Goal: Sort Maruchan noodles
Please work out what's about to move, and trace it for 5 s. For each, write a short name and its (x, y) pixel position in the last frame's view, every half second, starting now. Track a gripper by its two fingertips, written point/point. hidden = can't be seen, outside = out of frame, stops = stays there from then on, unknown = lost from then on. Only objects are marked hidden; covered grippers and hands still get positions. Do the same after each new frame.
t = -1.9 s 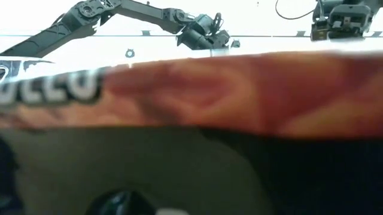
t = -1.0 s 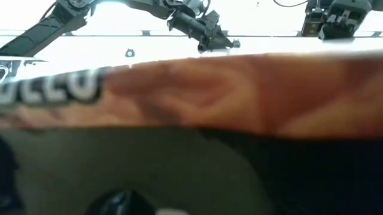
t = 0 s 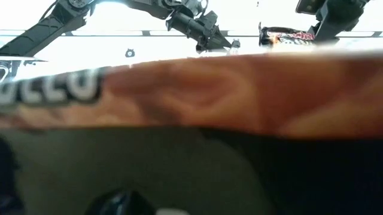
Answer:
black noodle packet with red lettering: (290, 48) (302, 47) (313, 47) (320, 47) hidden hidden hidden hidden hidden hidden hidden
robot's left gripper: (227, 50)/(230, 44) (227, 50)/(230, 45) (227, 50)/(230, 44) (227, 50)/(230, 44) (227, 50)/(230, 44) (227, 50)/(230, 44) (226, 51)/(230, 45) (226, 51)/(230, 45) (226, 51)/(229, 46) (223, 57)/(225, 52) (219, 60)/(221, 56)
robot's right gripper: (314, 53)/(308, 60) (329, 55)/(324, 60) (341, 57)/(335, 61) (343, 66)/(340, 67) (344, 91)/(342, 90) (331, 96)/(330, 95) (330, 106)/(329, 103) (327, 105)/(326, 101) (317, 91)/(317, 88) (298, 70)/(301, 68) (287, 73)/(295, 74)

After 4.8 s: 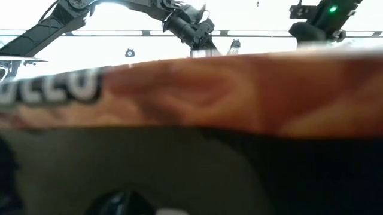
black noodle packet with orange flame border: (206, 140) (206, 140) (206, 140) (206, 140) (206, 140) (206, 140) (206, 140) (205, 140) (198, 141) (191, 142) (191, 142)
robot's left gripper: (219, 60)/(221, 56) (221, 69)/(223, 66) (233, 93)/(234, 90) (238, 105)/(240, 103) (237, 116)/(239, 116) (239, 119)/(241, 121) (241, 120)/(243, 121) (242, 121)/(246, 122) (240, 135)/(243, 137) stops
robot's right gripper: (292, 72)/(299, 70) (280, 84)/(288, 86) (281, 105)/(290, 108) (272, 124)/(281, 128) (272, 131)/(280, 135) (269, 129)/(278, 133) (266, 128)/(274, 132) (265, 127)/(273, 131) (264, 127)/(272, 131) (272, 130)/(281, 134) (268, 136)/(276, 142)

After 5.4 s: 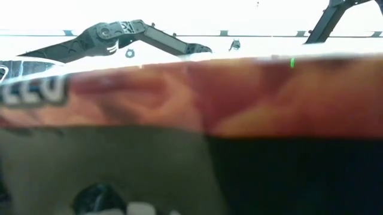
robot's left gripper: (238, 136)/(242, 138) (238, 136)/(242, 138) (240, 136)/(244, 137) (241, 121)/(245, 122) (236, 92)/(239, 92) (211, 71)/(213, 65) (196, 81)/(198, 76) (195, 94)/(198, 89) (177, 80)/(180, 74) (178, 74)/(181, 66) (184, 77)/(186, 69)
robot's right gripper: (263, 131)/(271, 138) (257, 121)/(263, 129) (254, 119)/(259, 126) (256, 118)/(259, 124) (258, 111)/(261, 114) (250, 81)/(252, 84) (241, 76)/(242, 80) (241, 76)/(242, 79) (236, 81)/(237, 84) (228, 73)/(228, 77) (226, 70)/(226, 75)

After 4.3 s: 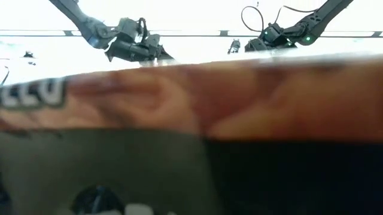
red and yellow noodle packet: hidden hidden hidden hidden hidden (219, 65) (219, 59) (219, 56) (219, 54) hidden hidden
robot's left gripper: (177, 71)/(180, 63) (183, 73)/(185, 66) (185, 82)/(187, 74) (198, 74)/(199, 68) (194, 82)/(195, 76) (196, 70)/(197, 65) (201, 61)/(202, 54) (203, 58)/(204, 51) (207, 64)/(208, 58) (211, 63)/(211, 59) (211, 64)/(211, 61)
robot's right gripper: (231, 76)/(231, 80) (226, 70)/(226, 75) (226, 71)/(226, 75) (226, 71)/(226, 76) (227, 72)/(227, 77) (228, 65)/(226, 69) (227, 62)/(225, 65) stops

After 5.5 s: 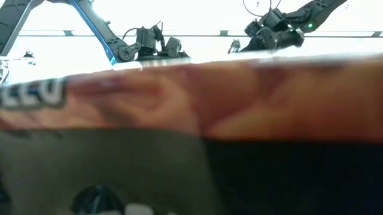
robot's left gripper: (206, 66)/(206, 64) (194, 78)/(194, 77) (187, 87)/(187, 86) (186, 97)/(187, 95) (184, 104)/(185, 102) (181, 109)/(182, 108) (176, 112)/(180, 111) (183, 101)/(186, 100) (188, 91)/(190, 88) (184, 83)/(185, 77) (188, 70)/(188, 62)
robot's right gripper: (231, 61)/(228, 64) (237, 62)/(235, 66) (235, 68)/(234, 71) (235, 70)/(233, 74) (235, 70)/(233, 74) (235, 70)/(233, 74) (235, 70)/(233, 74) (235, 70)/(233, 74) (236, 67)/(233, 73) (237, 64)/(232, 72) (240, 56)/(232, 66)

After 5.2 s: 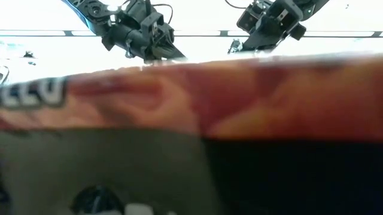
robot's left gripper: (186, 72)/(187, 61) (182, 74)/(185, 58) (185, 100)/(193, 84) (186, 126)/(195, 114) (185, 133)/(196, 121) (186, 132)/(196, 119) (185, 132)/(197, 119) (191, 138)/(203, 125) (190, 139)/(202, 125) (178, 139)/(190, 127) (178, 140)/(191, 128)
robot's right gripper: (242, 50)/(233, 62) (250, 55)/(243, 71) (248, 74)/(248, 85) (252, 106)/(255, 112) (251, 122)/(254, 126) (245, 108)/(247, 114) (246, 123)/(247, 125) (244, 127)/(244, 127) (244, 130)/(243, 130) stops

